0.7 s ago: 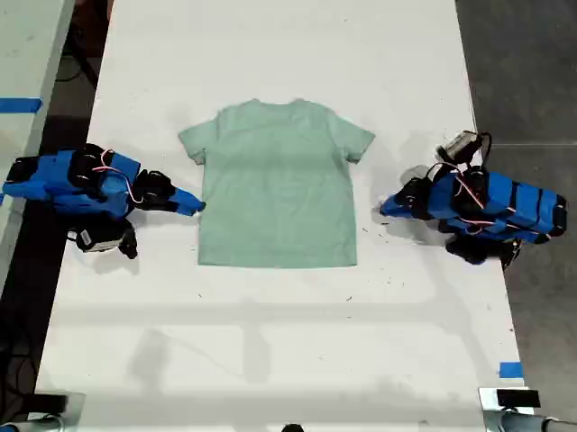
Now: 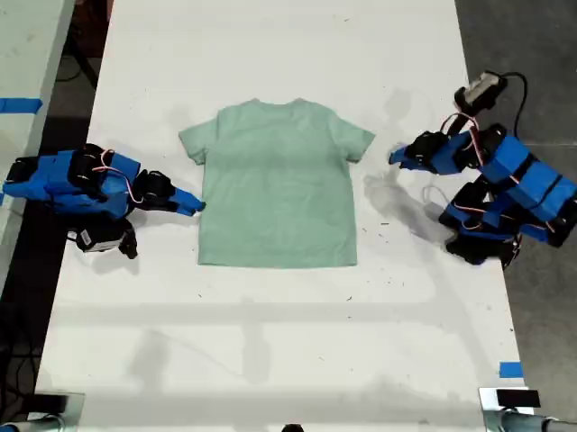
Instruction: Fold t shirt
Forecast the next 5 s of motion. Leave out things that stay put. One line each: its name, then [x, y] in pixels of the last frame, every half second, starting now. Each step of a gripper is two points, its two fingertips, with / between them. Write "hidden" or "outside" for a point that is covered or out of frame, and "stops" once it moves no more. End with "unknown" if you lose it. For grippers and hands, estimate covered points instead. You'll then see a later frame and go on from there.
robot's right gripper: [399, 163]/[404, 167] [379, 132]/[393, 139] [371, 136]/[373, 137] [287, 151]/[289, 152] [324, 141]/[329, 143] [376, 199]/[377, 199] [386, 214]/[387, 215] stops

